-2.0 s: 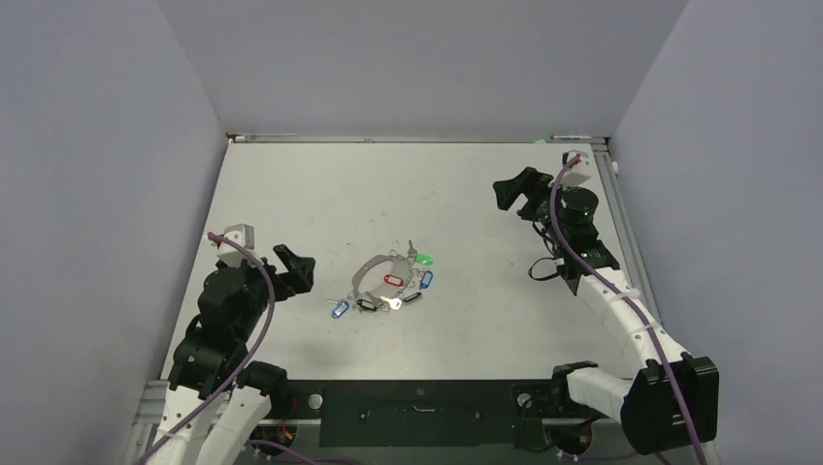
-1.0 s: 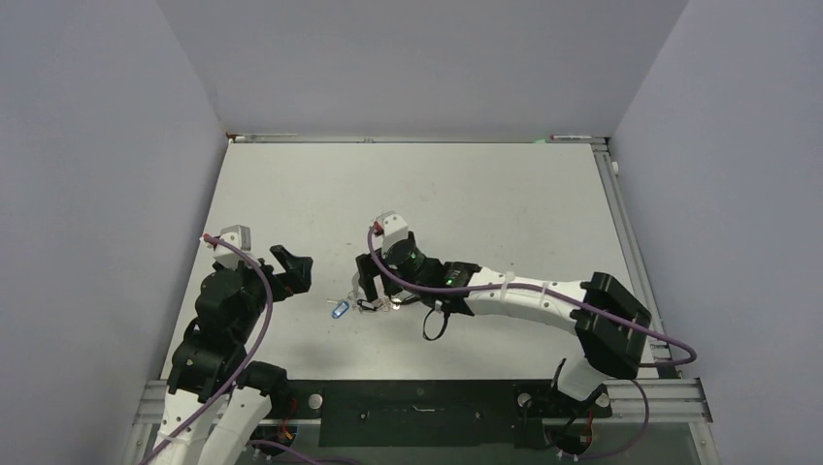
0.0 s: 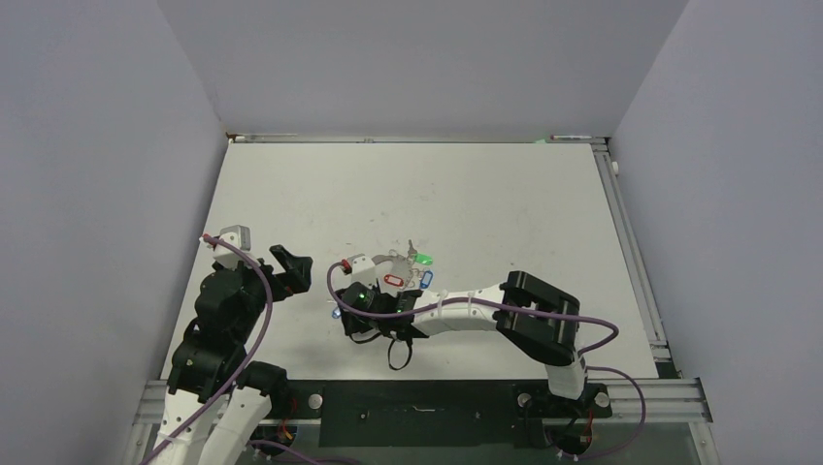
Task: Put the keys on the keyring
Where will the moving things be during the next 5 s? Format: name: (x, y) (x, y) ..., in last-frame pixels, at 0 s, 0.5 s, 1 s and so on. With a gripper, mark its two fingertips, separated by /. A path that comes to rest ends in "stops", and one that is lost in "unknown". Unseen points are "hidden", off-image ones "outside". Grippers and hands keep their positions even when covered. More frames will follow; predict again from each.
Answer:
large metal keyring with tagged keys: (383, 280) (383, 280) (383, 280) (384, 279) (385, 279) (385, 278) (386, 276) (389, 274) (392, 275) (386, 305) (388, 302)
robot's left gripper: (270, 266)/(309, 258) (270, 266)/(309, 258) (270, 266)/(309, 258) (270, 266)/(309, 258) (270, 266)/(309, 258) (270, 266)/(309, 258) (270, 266)/(309, 258) (279, 264)/(318, 259) (302, 258)/(336, 266) (339, 258)/(365, 289) (363, 261)/(380, 293)
robot's right gripper: (345, 320)/(362, 312) (353, 314)/(365, 310) (358, 309)/(367, 306) (356, 303)/(365, 300) (360, 305)/(365, 303) (361, 302)/(366, 300) (363, 301)/(366, 300) (364, 286)/(367, 285) (383, 270)/(386, 270) stops

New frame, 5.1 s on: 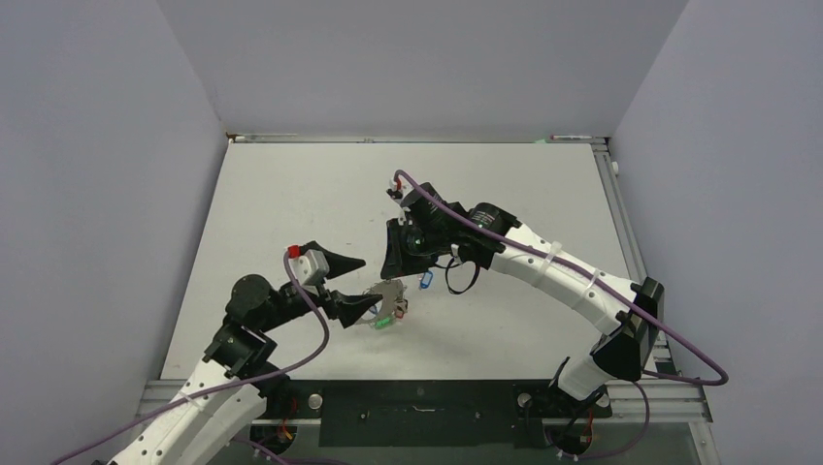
large metal keyring with tagged keys: (388, 301) (386, 302) (382, 306) (386, 304) (383, 289) (378, 287) (371, 281) (369, 283) stops
robot's left gripper: (365, 262)/(382, 294) (374, 268)/(386, 294) (378, 277)/(386, 297) (379, 283)/(382, 291) (376, 287)/(377, 290) (367, 278)/(369, 281) (359, 261)/(360, 263) stops
robot's right gripper: (384, 276)/(387, 276) (381, 280)/(384, 279) (378, 285)/(382, 284) (376, 286)/(379, 285) (372, 287)/(375, 287) (364, 261)/(384, 255) (373, 251)/(389, 237) (348, 267)/(362, 254) (347, 265)/(358, 255) (346, 261)/(358, 252) (345, 258)/(354, 251)

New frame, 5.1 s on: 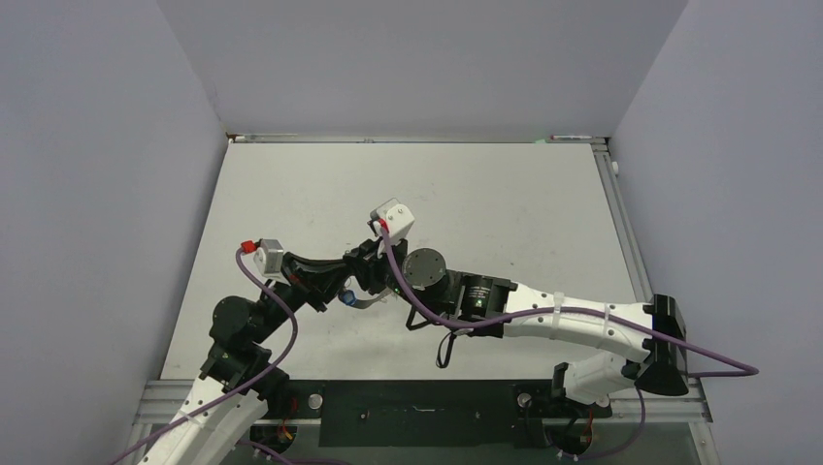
large metal keyring with tagged keys: (365, 284) (364, 284) (358, 289) (353, 294) (354, 294) (355, 294) (356, 295) (355, 297) (356, 299) stops
robot's left gripper: (354, 259)/(356, 261) (353, 259)/(355, 261) (344, 255)/(352, 263) (349, 263)/(360, 277) (348, 261)/(367, 287) (357, 272)/(359, 275) (357, 272)/(359, 275) (359, 276)/(361, 280) (358, 279)/(360, 283) (360, 283)/(362, 287) (363, 289)/(364, 292)
robot's right gripper: (345, 257)/(352, 251) (345, 256)/(348, 254) (338, 258)/(341, 256) (345, 261)/(349, 258) (348, 262)/(351, 259) (351, 265)/(354, 262) (353, 266)/(357, 263) (351, 271)/(354, 268) (353, 273)/(356, 271) (354, 279)/(358, 277) (359, 285)/(363, 282)

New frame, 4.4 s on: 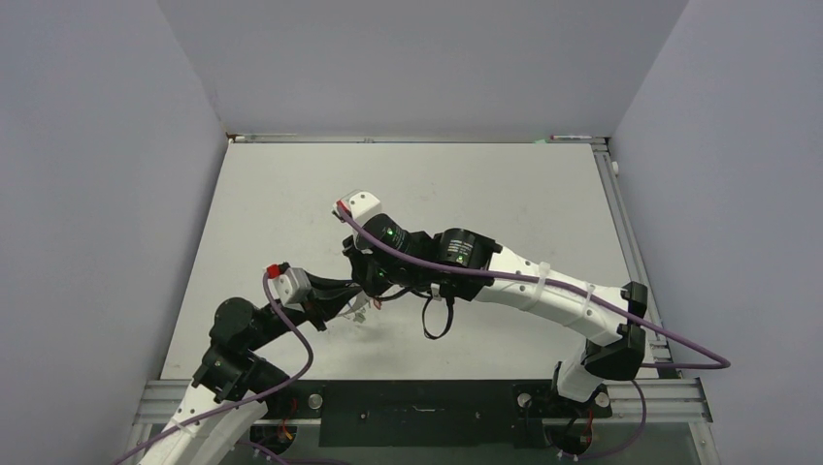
large metal keyring with tagged keys: (356, 299) (359, 303) (361, 306) (361, 307) (364, 312) (375, 324) (374, 318) (373, 311) (373, 306) stops
robot's left gripper: (359, 282)/(361, 285) (363, 289)/(364, 292) (363, 290)/(365, 294) (363, 293)/(365, 296) (356, 279)/(366, 297) (364, 279)/(376, 307) (373, 287)/(382, 312) (374, 286)/(379, 299) (375, 292)/(377, 296) (372, 291)/(374, 295) (362, 276)/(364, 279)
robot's right gripper: (355, 279)/(358, 276) (359, 284)/(362, 282) (362, 287)/(365, 285) (366, 289)/(369, 286) (371, 294)/(374, 291) (373, 299)/(376, 296) (371, 298)/(374, 295) (367, 297)/(370, 294) (366, 297)/(370, 294) (354, 290)/(374, 272) (392, 280)/(405, 257)

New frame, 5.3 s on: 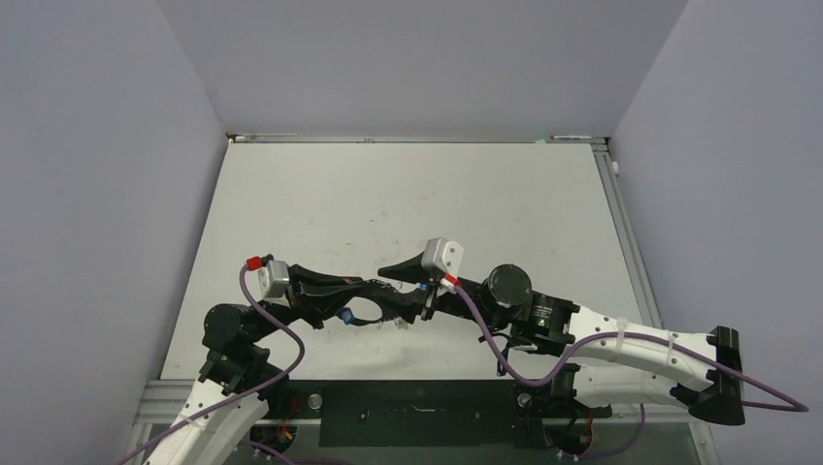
large metal keyring with tagged keys: (369, 302) (368, 302) (367, 302) (366, 302) (365, 302) (363, 300) (359, 296) (358, 293) (362, 290) stops
robot's left gripper: (362, 279)/(364, 283) (360, 278)/(362, 282) (360, 278)/(362, 282) (360, 278)/(361, 282) (359, 277)/(360, 281) (357, 276)/(359, 279) (349, 265)/(363, 296) (346, 262)/(366, 298) (352, 272)/(359, 285) stops
robot's right gripper: (371, 292)/(377, 271) (353, 302)/(357, 283) (351, 294)/(355, 278) (347, 289)/(352, 275) (345, 286)/(347, 278) (343, 282)/(345, 277) (345, 273)/(347, 269) (350, 274)/(352, 270) (352, 274)/(354, 270) (355, 271)/(357, 267) (353, 266)/(356, 262)

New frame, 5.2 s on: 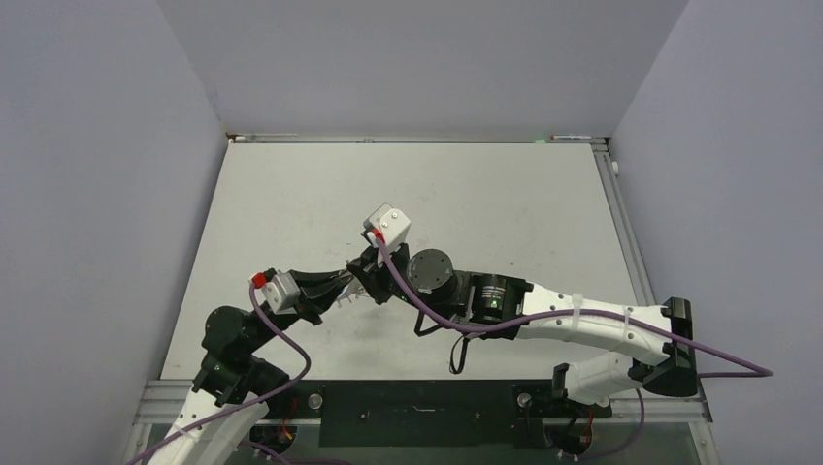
large metal keyring with tagged keys: (358, 285) (353, 288) (350, 289) (350, 290) (351, 291) (352, 292) (370, 313) (354, 293) stops
robot's left gripper: (350, 270)/(352, 273) (350, 272)/(352, 275) (349, 271)/(352, 274) (350, 273)/(352, 276) (349, 271)/(351, 274) (350, 274)/(352, 277) (339, 259)/(362, 292) (344, 259)/(365, 289) (351, 263)/(363, 280) stops
robot's right gripper: (348, 266)/(352, 263) (344, 268)/(348, 264) (344, 268)/(347, 265) (346, 262)/(349, 260) (347, 264)/(350, 262) (350, 265)/(353, 263) (358, 279)/(361, 277) (354, 271)/(357, 268) (350, 272)/(353, 270) stops

